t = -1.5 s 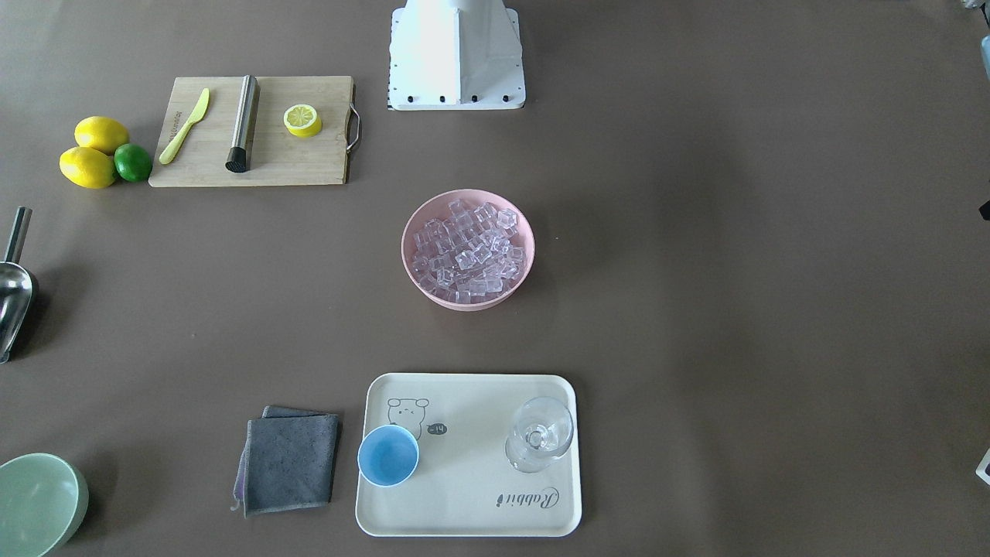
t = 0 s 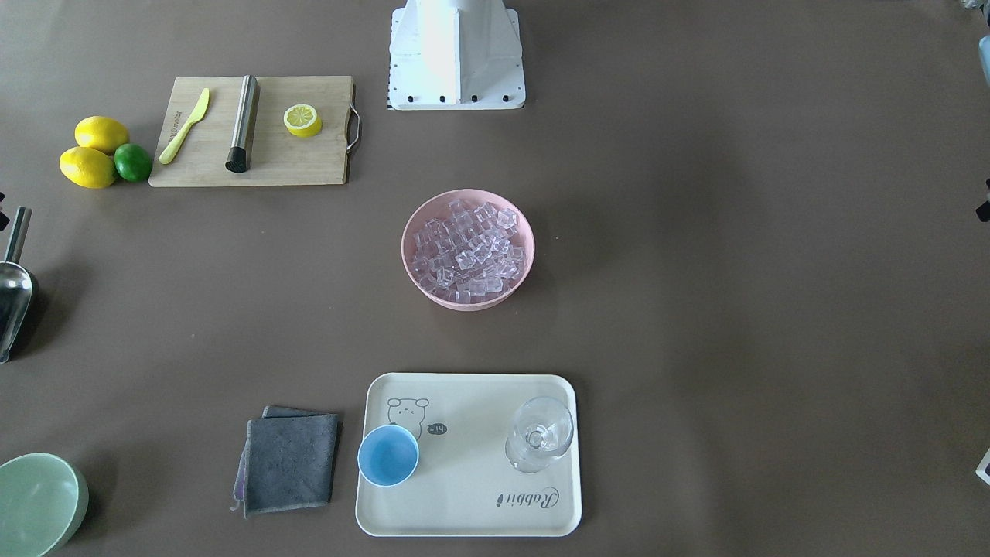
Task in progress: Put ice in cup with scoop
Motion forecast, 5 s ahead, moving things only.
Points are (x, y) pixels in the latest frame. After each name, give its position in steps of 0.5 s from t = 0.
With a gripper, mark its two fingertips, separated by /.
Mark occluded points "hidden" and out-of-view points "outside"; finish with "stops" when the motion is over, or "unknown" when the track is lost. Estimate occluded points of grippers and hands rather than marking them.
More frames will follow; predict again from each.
metal scoop: (8, 292) (8, 292) (8, 292) (7, 292) (17, 281) (46, 263) (86, 245) (128, 227) (195, 217) (262, 208) (323, 201)
robot's left gripper: outside/(980, 215) outside/(979, 216) outside/(950, 215) (856, 255)/(801, 223) (734, 249)/(692, 206) (637, 242)/(613, 197) (596, 260)/(581, 217) (557, 268)/(546, 225) (539, 274)/(527, 231) (529, 274)/(515, 231) (526, 273)/(513, 230)
robot's right gripper: (4, 225)/outside (31, 236)/outside (43, 238)/outside (38, 243)/(25, 243) (49, 229)/(37, 230) (47, 204)/(32, 208) (67, 192)/(51, 199) (136, 180)/(124, 190) (209, 173)/(201, 185) (241, 166)/(233, 177) (286, 161)/(279, 173)

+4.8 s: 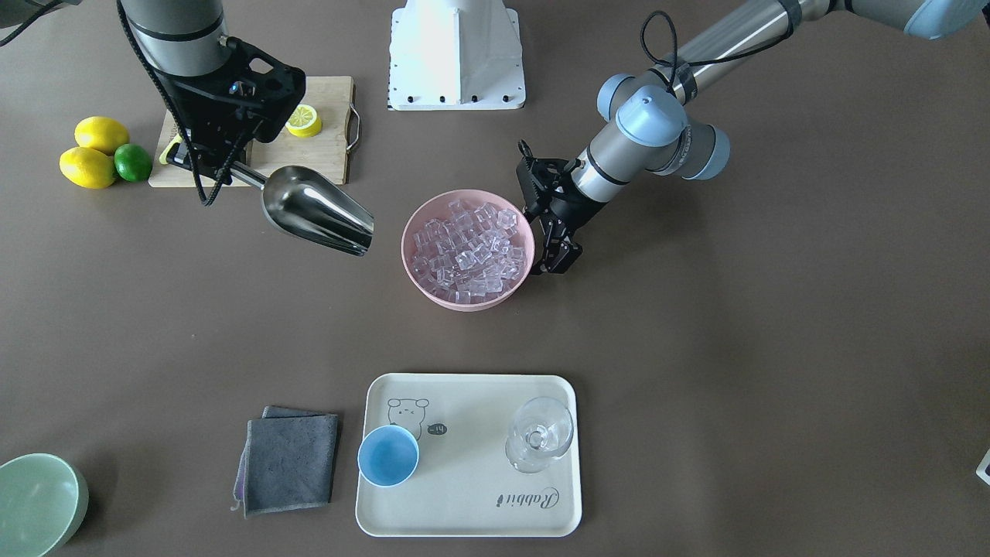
metal scoop: (300, 203) (354, 199) (388, 202) (398, 216) (404, 224) (411, 232) (417, 238) (422, 235) (427, 232) (410, 239) (394, 246)
clear ice cubes: (449, 251) (449, 251) (449, 251) (449, 251) (450, 250) (452, 248) (453, 247) (454, 246) (454, 245) (437, 252) (419, 260)
robot's right gripper: (265, 161)/(258, 173) (308, 161)/(302, 172) (339, 161)/(335, 172) (345, 180)/(342, 191) (365, 199)/(363, 210) (354, 211)/(351, 221) (359, 225)/(356, 235) (368, 219)/(364, 229) (364, 222)/(359, 232) (365, 226)/(360, 236) (353, 225)/(347, 236)

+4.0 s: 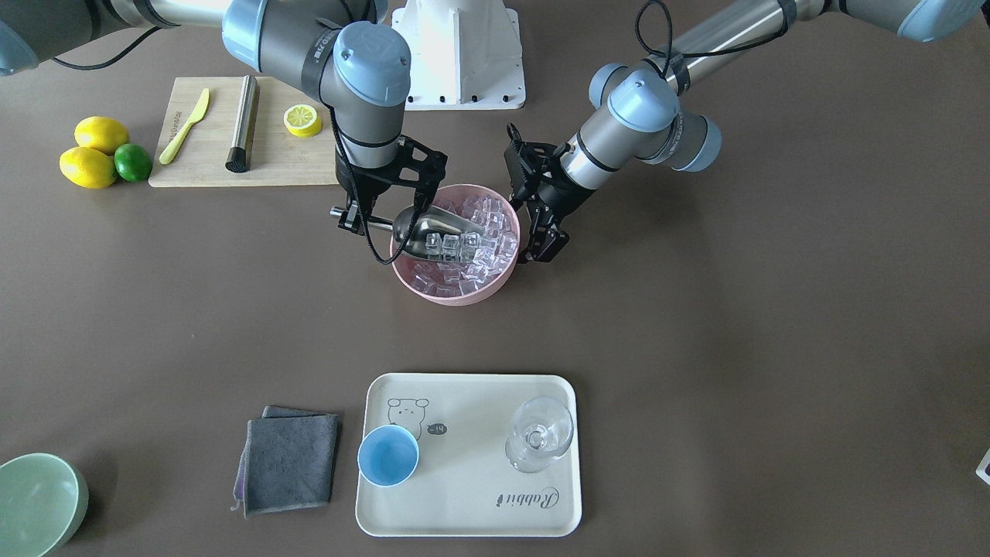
metal scoop: (427, 232) (411, 239) (394, 246) (362, 272) (315, 332) (313, 374) (316, 380) (320, 386) (320, 399) (307, 399) (281, 382)
clear ice cubes: (455, 244) (437, 252) (420, 260) (385, 289) (333, 355) (331, 396) (333, 402) (335, 409) (342, 423) (356, 439) (376, 454)
robot's left gripper: (514, 262)/(501, 219) (515, 263)/(502, 219) (517, 263)/(504, 219) (524, 263)/(511, 220) (541, 259)/(527, 216) (547, 252)/(534, 209) (572, 253)/(557, 209) (596, 231)/(577, 186) (673, 237)/(641, 191) (780, 247)/(731, 205) outside/(949, 224)
robot's right gripper: (364, 222)/(359, 232) (365, 226)/(361, 236) (353, 225)/(348, 236) (318, 233)/(309, 243) (282, 274)/(269, 283) (286, 296)/(272, 305) (271, 299)/(256, 308) (257, 295)/(242, 305) (247, 302)/(232, 313) (243, 304)/(228, 316) (249, 299)/(235, 310)

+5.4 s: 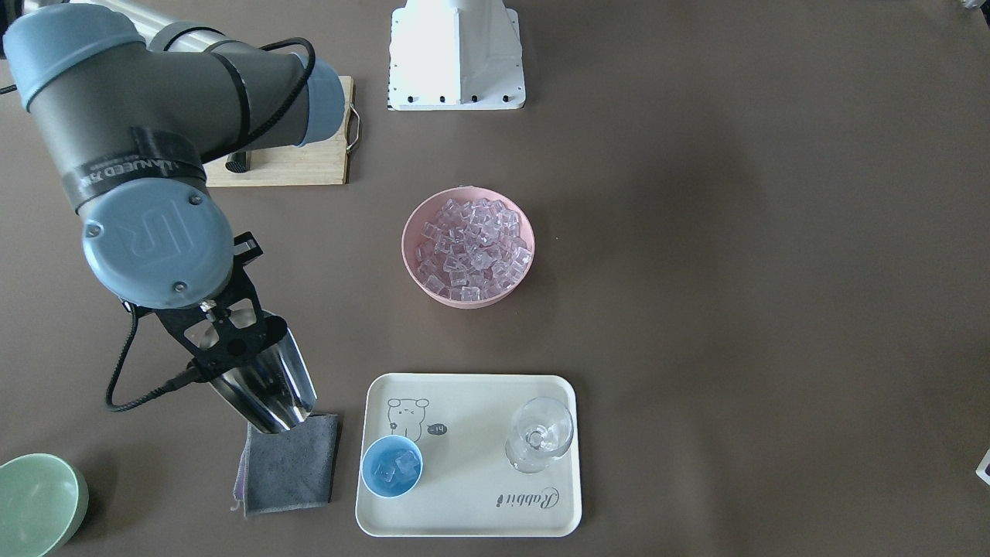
metal scoop: (257, 367) (145, 331) (43, 298) (12, 280) stops
robot's right gripper: (215, 276)/(199, 284) (123, 242)/(106, 246) (73, 230)/(58, 232) (38, 220)/(24, 221) (33, 221)/(19, 222) (33, 222)/(20, 223) (24, 224)/(9, 225) (10, 219)/outside outside outside outside

